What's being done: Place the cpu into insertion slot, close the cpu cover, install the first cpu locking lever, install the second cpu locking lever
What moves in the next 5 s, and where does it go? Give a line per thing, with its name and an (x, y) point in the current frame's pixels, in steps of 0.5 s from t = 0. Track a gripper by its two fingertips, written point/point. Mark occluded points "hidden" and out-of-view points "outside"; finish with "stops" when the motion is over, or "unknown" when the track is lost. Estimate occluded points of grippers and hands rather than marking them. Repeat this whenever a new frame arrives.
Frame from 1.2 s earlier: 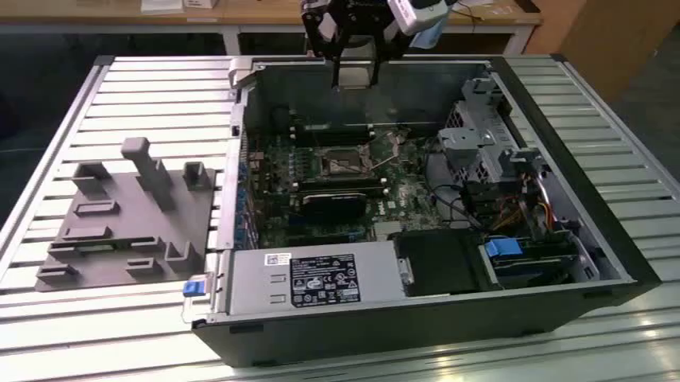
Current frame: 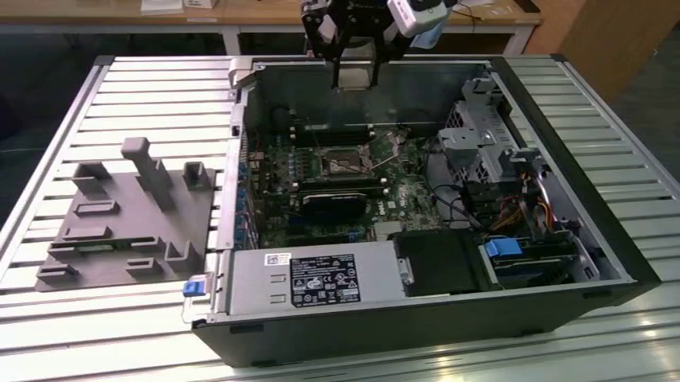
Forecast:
silver square CPU: (354, 77) (354, 81) (353, 85) (353, 88) (353, 92) (352, 97) (352, 102) (352, 107) (352, 111) (352, 114) (352, 117)
gripper: (371, 82)/(339, 82) (370, 85)/(339, 85) (370, 89)/(338, 88) (369, 92)/(338, 92) (369, 96)/(338, 95) (368, 101)/(338, 100) (367, 106)/(337, 106) (367, 111)/(337, 111) (366, 116)/(337, 116) (366, 120)/(337, 119) (367, 123)/(338, 120)

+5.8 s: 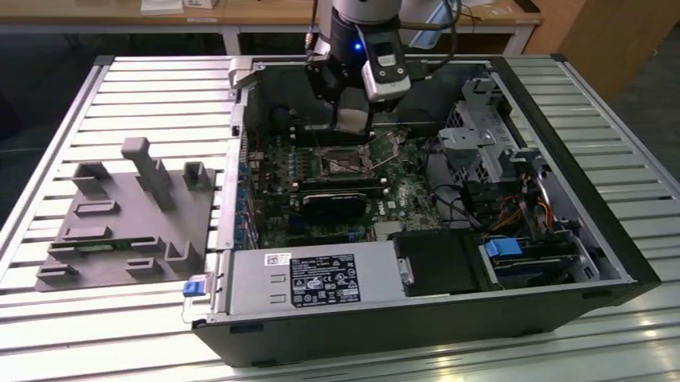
gripper: (368, 126)/(340, 120) (369, 128)/(341, 120) (369, 129)/(342, 120) (369, 131)/(344, 120) (370, 133)/(345, 121) (370, 134)/(347, 121) (370, 136)/(348, 122) (369, 138)/(350, 122) (369, 140)/(352, 123) stops

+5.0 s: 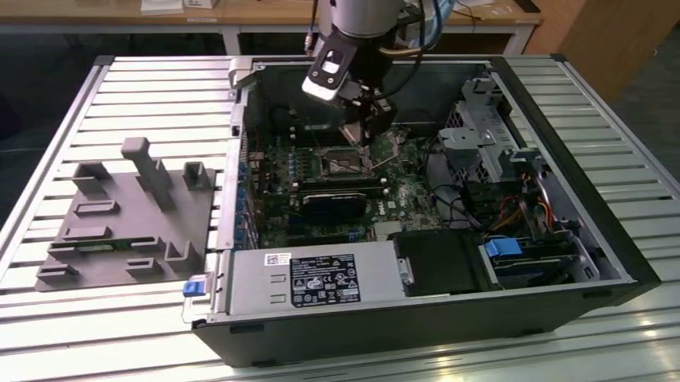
silver square CPU: (356, 133) (357, 134) (357, 136) (358, 138) (358, 141) (357, 143) (356, 145) (355, 148) (354, 150) stops
gripper: (368, 144)/(355, 125) (367, 146)/(356, 127) (366, 149)/(357, 129) (365, 152)/(359, 132) (363, 155)/(358, 135) (362, 157)/(357, 137) (361, 158)/(357, 138) (359, 161)/(355, 141) (357, 162)/(354, 142) stops

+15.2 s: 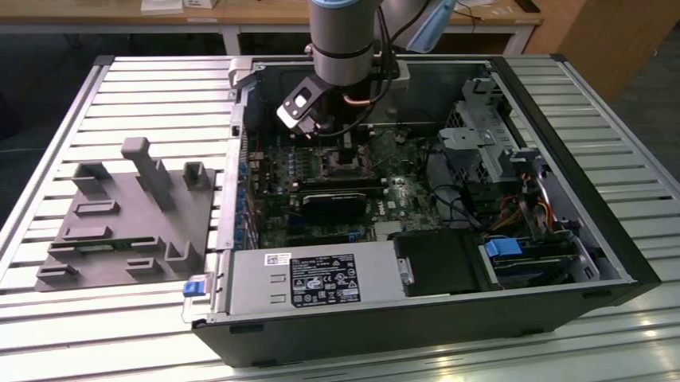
gripper: (347, 164)/(346, 148) (347, 159)/(346, 153) (346, 156)/(346, 156) (347, 155)/(347, 155) (347, 150)/(347, 150) (348, 144)/(348, 144) (348, 138)/(348, 138) stops

